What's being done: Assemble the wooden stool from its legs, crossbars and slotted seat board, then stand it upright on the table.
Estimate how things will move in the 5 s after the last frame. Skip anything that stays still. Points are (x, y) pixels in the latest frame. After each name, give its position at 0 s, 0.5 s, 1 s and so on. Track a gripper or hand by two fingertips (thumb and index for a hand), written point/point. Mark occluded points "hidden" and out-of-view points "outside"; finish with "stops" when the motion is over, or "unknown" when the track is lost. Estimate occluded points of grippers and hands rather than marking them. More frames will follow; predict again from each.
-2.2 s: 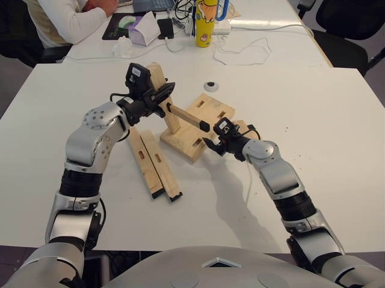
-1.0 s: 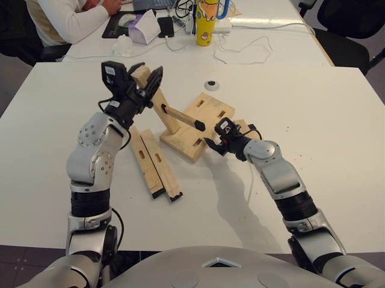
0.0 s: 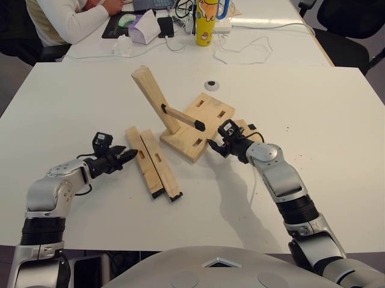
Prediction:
wooden stool leg: (145, 162) (139, 155) (136, 151) (136, 151) (136, 151) (134, 151) (128, 148) (120, 148) (114, 151) stops
left gripper: (126, 147)/(137, 152) (112, 137)/(125, 142) (104, 125)/(119, 130) (111, 121)/(127, 125) (120, 128)/(138, 131) (120, 130)/(133, 132) (115, 125)/(127, 128) (107, 108)/(120, 113) (113, 106)/(125, 113) (132, 131)/(136, 144) (131, 138)/(132, 151)
human hand on the right: (117, 3)/(123, 2) (117, 3)/(123, 2) (114, 2)/(119, 1) stops

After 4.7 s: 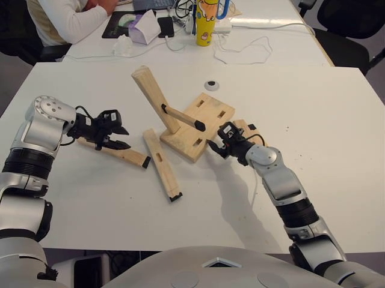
wooden stool leg: (114, 151) (114, 151) (114, 151) (114, 151) (113, 152) (112, 151) (115, 143) (117, 139) (116, 140) (113, 144) (111, 149)
wooden stool leg: (162, 165) (162, 165) (162, 165) (162, 165) (163, 163) (164, 159) (164, 157) stops
left gripper: (129, 134)/(131, 147) (132, 141)/(132, 154) (134, 145)/(133, 159) (133, 149)/(132, 164) (133, 150)/(132, 162) (134, 149)/(133, 158) (133, 142)/(132, 159) (134, 136)/(134, 159) (133, 137)/(136, 156) (135, 142)/(136, 157) (135, 139)/(137, 152)
human hand on the right: (112, 1)/(118, 0) (111, 1)/(116, 0) (110, 1)/(115, 0) (110, 1)/(115, 0) (110, 1)/(115, 0) (110, 1)/(115, 0) (111, 1)/(116, 0) (111, 1)/(116, 0) (111, 1)/(116, 0) (113, 1)/(119, 0) (119, 2)/(126, 1)

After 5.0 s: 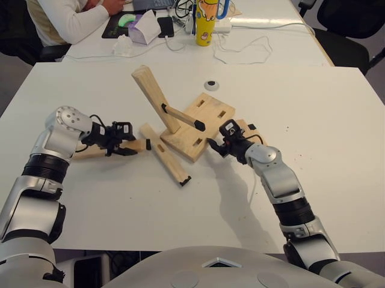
wooden stool leg: (111, 149) (99, 113) (94, 13) hidden hidden hidden hidden hidden hidden hidden hidden
left gripper: (135, 139)/(137, 152) (108, 95)/(117, 110) (81, 0)/(94, 0) outside outside (105, 0)/(120, 0) (112, 0)/(128, 0) (122, 0)/(137, 0) (127, 0)/(141, 0) (130, 0)/(145, 0) (134, 0)/(147, 0)
right gripper: (208, 139)/(222, 128) (212, 128)/(229, 119) (218, 96)/(237, 86) (211, 48)/(231, 46) (203, 0)/(231, 0) (202, 0)/(229, 0) (200, 0)/(225, 0) (204, 0)/(228, 0) (210, 0)/(233, 0) (220, 0)/(238, 0) outside

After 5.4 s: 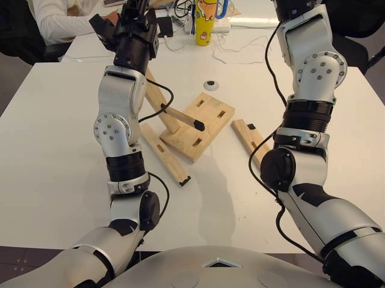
slotted wooden seat board: (197, 127) (197, 127) (197, 127) (197, 127) (204, 126) (208, 125) stops
wooden stool leg: (155, 99) (155, 99) (155, 99) (155, 99) (171, 107) (182, 112) (182, 112) (182, 112) (183, 112) (186, 113) (189, 113)
black-tipped wooden crossbar: (183, 118) (183, 118) (183, 118) (183, 118) (203, 119) (215, 120) (215, 120) (215, 120) (216, 120) (219, 118) (221, 116)
wooden stool leg: (165, 1) (266, 23) (264, 26) (260, 28) (261, 27) (277, 53) (271, 95) (262, 110) (263, 109) (262, 107) (260, 105)
left gripper: (137, 0)/(149, 0) (63, 0)/(86, 0) (74, 44)/(97, 44) (126, 98)/(144, 100) (158, 126)/(172, 133) (170, 133)/(183, 142) (168, 135)/(181, 144) (167, 136)/(180, 145) (168, 136)/(181, 146) (169, 135)/(183, 145) (171, 134)/(184, 144)
right gripper: outside (304, 0)/(322, 0) (300, 0)/(318, 0) (295, 0)/(314, 0) (297, 0)/(316, 0) (300, 19)/(318, 17) (288, 60)/(305, 56) (279, 78)/(298, 76) (278, 75)/(298, 77) (275, 71)/(296, 74) (269, 70)/(291, 72)
human hand on the right: (123, 15)/(132, 14) (126, 13)/(136, 14) (123, 10)/(131, 7) (119, 5)/(128, 2) (118, 2)/(126, 0) outside (118, 3)/(123, 1) (118, 3)/(123, 1) (118, 3)/(123, 1) outside outside

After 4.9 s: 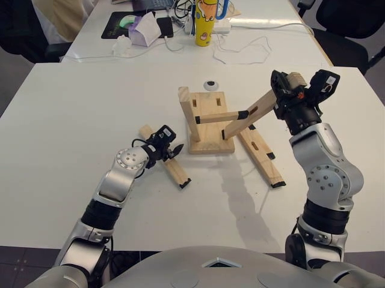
wooden stool leg: (189, 113) (186, 112) (182, 112) (184, 111) (190, 110) (195, 106) (189, 100) stops
black-tipped wooden crossbar: (222, 117) (218, 112) (214, 110) (215, 110) (220, 109) (226, 107) (219, 104) stops
wooden stool leg: (263, 106) (250, 100) (245, 95) (246, 96) (251, 96) (256, 96) (249, 95) stops
left gripper: (170, 134)/(183, 144) (173, 133)/(186, 143) (174, 128)/(187, 137) (154, 107)/(168, 116) (168, 87)/(181, 95) (174, 82)/(187, 90) (215, 16)/(234, 18) (224, 52)/(235, 52) (232, 70)/(240, 72) (228, 85)/(234, 87) (227, 90)/(233, 92)
right gripper: (273, 71)/(297, 74) (251, 65)/(269, 65) (242, 61)/(257, 58) (244, 61)/(259, 59) (251, 62)/(266, 59) (258, 62)/(273, 61) (251, 65)/(268, 63) stops

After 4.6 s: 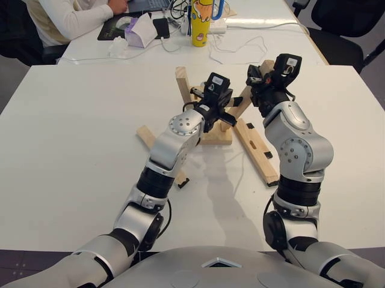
left gripper: (226, 88)/(232, 90) (227, 91)/(233, 92) (238, 88)/(245, 91) (242, 83)/(249, 86) (232, 84)/(238, 87) (228, 64)/(235, 66) (229, 85)/(234, 89) (232, 78)/(235, 83) (235, 61)/(238, 67) (240, 51)/(243, 57) (246, 44)/(250, 50)

